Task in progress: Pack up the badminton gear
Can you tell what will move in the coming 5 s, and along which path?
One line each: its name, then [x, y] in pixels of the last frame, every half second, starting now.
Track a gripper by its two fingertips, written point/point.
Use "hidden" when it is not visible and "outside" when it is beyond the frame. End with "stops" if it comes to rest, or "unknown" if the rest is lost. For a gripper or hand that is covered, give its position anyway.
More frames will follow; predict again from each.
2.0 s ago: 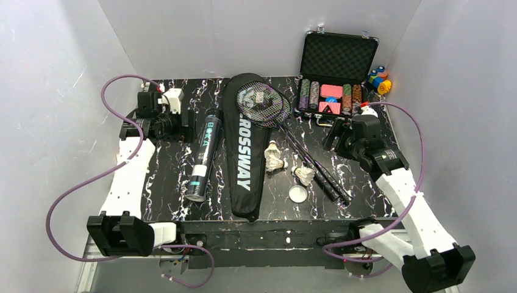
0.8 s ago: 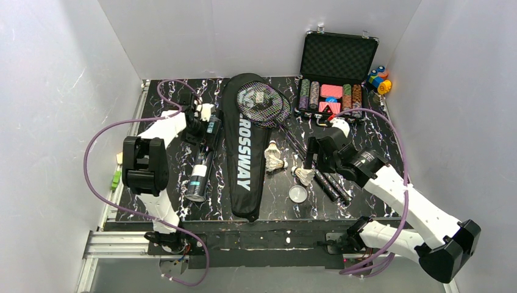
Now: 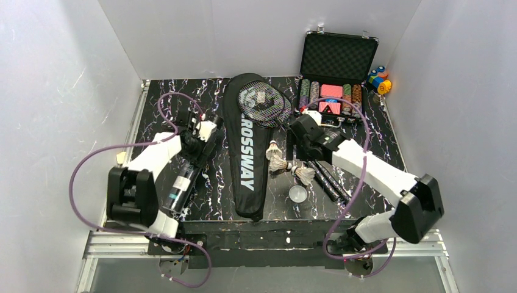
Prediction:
black shuttlecock tube: [194, 165] [190, 168] [194, 171] [195, 171] [196, 175] [203, 183] [209, 186] [209, 187] [209, 187] [209, 184] [209, 182]
white feather shuttlecock: [274, 151] [273, 151] [273, 151] [273, 149] [272, 139] [273, 153] [268, 180] [256, 177] [248, 174] [246, 171] [243, 168]
left gripper: [191, 152]/[207, 160] [185, 159]/[197, 171] [189, 163]/[200, 175] [188, 164]/[200, 176] [190, 168]/[202, 180] [201, 174]/[210, 189] [210, 175]/[215, 193] [210, 176]/[215, 194] [211, 176]/[216, 194] [210, 174]/[217, 192] [209, 172]/[217, 189]
right gripper: [288, 159]/[301, 160] [274, 153]/[287, 152] [272, 155]/[284, 153] [273, 154]/[282, 152] [276, 143]/[281, 145] [280, 155]/[282, 158] [277, 182]/[278, 186] [265, 179]/[266, 182] [257, 175]/[259, 179] [258, 172]/[260, 176] [248, 171]/[250, 175]

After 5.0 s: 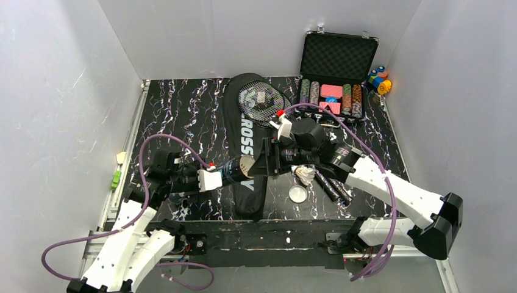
black shuttlecock tube: [209, 182] [210, 181] [210, 185] [208, 191] [208, 193] [208, 193] [208, 191] [209, 189] stops
white feather shuttlecock: [243, 168] [244, 167] [246, 173] [243, 181] [242, 183] [242, 183] [243, 181] [243, 178] [242, 177] stops
white feather shuttlecock: hidden [279, 164] [279, 165] [279, 166] [279, 166] [278, 164] [286, 160] [267, 172] [256, 177] [253, 175] [249, 172]
left gripper: [209, 172]/[217, 189] [209, 172]/[217, 189] [209, 175]/[216, 194] [207, 182]/[212, 200] [205, 184]/[211, 202] [205, 184]/[211, 202] [206, 182]/[212, 201] [207, 180]/[214, 198] stops
right gripper: [248, 171]/[250, 175] [251, 165]/[254, 169] [272, 157]/[283, 163] [274, 163]/[285, 163] [271, 163]/[280, 163] [273, 159]/[278, 159] [290, 152]/[293, 156] [271, 164]/[274, 167] [259, 170]/[261, 173] [255, 168]/[258, 172] [262, 171]/[265, 174]

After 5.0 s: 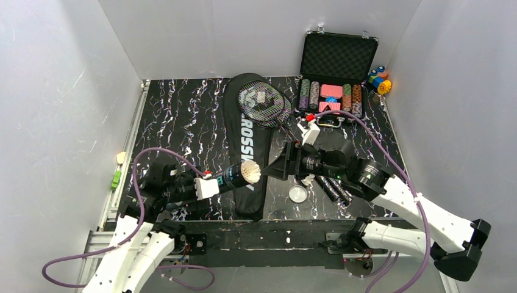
white feather shuttlecock: [304, 174] [304, 174] [304, 174] [304, 174] [304, 174] [305, 174] [300, 167] [283, 153] [260, 171] [252, 174] [249, 175]
right gripper: [263, 171]/[265, 174] [249, 172]/[251, 176] [245, 171]/[247, 176] [277, 160]/[287, 167] [298, 164]/[310, 173] [302, 168]/[312, 176] [299, 165]/[305, 169] [285, 156]/[288, 159] [262, 171]/[265, 175] [252, 173]/[255, 177] [246, 173]/[250, 178]

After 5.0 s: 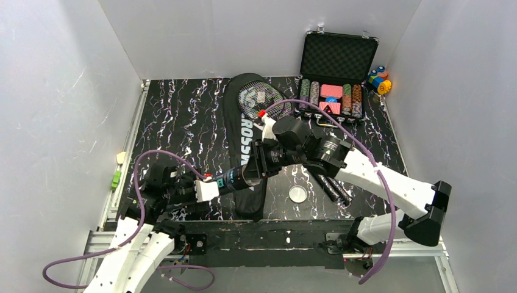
round translucent tube lid: [298, 193] [298, 193] [298, 193] [298, 193] [298, 193] [298, 193] [298, 194] [298, 194] [297, 194] [288, 192] [273, 184]
right gripper: [245, 173]/[249, 178] [262, 171]/[265, 175] [254, 177]/[258, 181] [256, 175]/[260, 179] [265, 170]/[270, 175] [274, 166]/[281, 172] [280, 171]/[288, 175] [283, 184]/[291, 185] [286, 197]/[295, 195] [280, 194]/[286, 193] [267, 186]/[269, 188]

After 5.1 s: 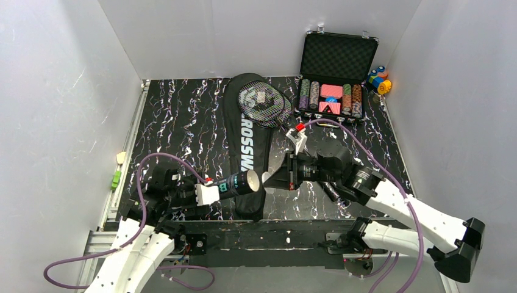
round translucent tube lid: [268, 182] [257, 180] [254, 179] [253, 180] [252, 179] [252, 180] [252, 180] [252, 180] [250, 180] [250, 180] [254, 180]
right gripper: [263, 184]/[265, 187] [254, 181]/[255, 184] [250, 180]/[252, 183] [248, 180]/[249, 184] [246, 181]/[247, 184] [249, 181]/[251, 184] [254, 179]/[256, 182] [253, 177]/[255, 181] [246, 178]/[247, 181] [246, 177]/[247, 180] [252, 170]/[254, 173]

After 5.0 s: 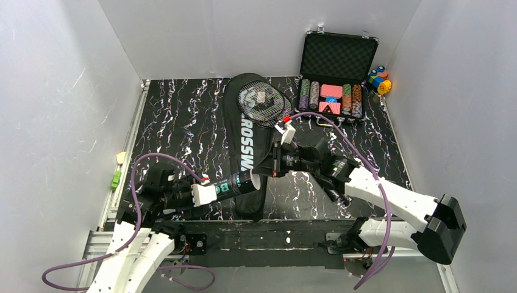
black shuttlecock tube: [210, 192] [212, 191] [212, 191] [208, 192] [208, 191] [203, 178] [197, 165] [184, 157] stops
white feather shuttlecock: [236, 185] [241, 184] [240, 184] [233, 185] [232, 184] [227, 162] [221, 139] [200, 127] [199, 130] hidden hidden
white feather shuttlecock: [242, 183] [246, 182] [245, 182] [238, 183] [237, 183] [232, 159] [225, 134] [203, 122] [201, 125] hidden hidden
white feather shuttlecock: [248, 181] [253, 181] [252, 181] [245, 181] [244, 181] [237, 156] [229, 130] [206, 117] [204, 121] hidden hidden
round translucent tube lid: [254, 180] [259, 179] [258, 180] [249, 181] [248, 180] [241, 153] [233, 126] [208, 113] [205, 118] hidden hidden
left gripper: [205, 184]/[211, 202] [206, 184]/[211, 202] [206, 184]/[211, 202] [205, 184]/[211, 202] [205, 183]/[211, 201] [200, 169]/[210, 184] [195, 155]/[208, 166] [183, 142]/[197, 150] [183, 142]/[197, 150] [225, 122]/[216, 144] [253, 130]/[242, 153]
right gripper: [252, 170]/[254, 173] [260, 173]/[261, 176] [259, 174]/[260, 178] [249, 177]/[251, 180] [247, 177]/[249, 181] [268, 161]/[275, 167] [289, 146]/[301, 154] [294, 159]/[308, 166] [294, 165]/[310, 170] [293, 142]/[308, 144] [293, 141]/[308, 142]

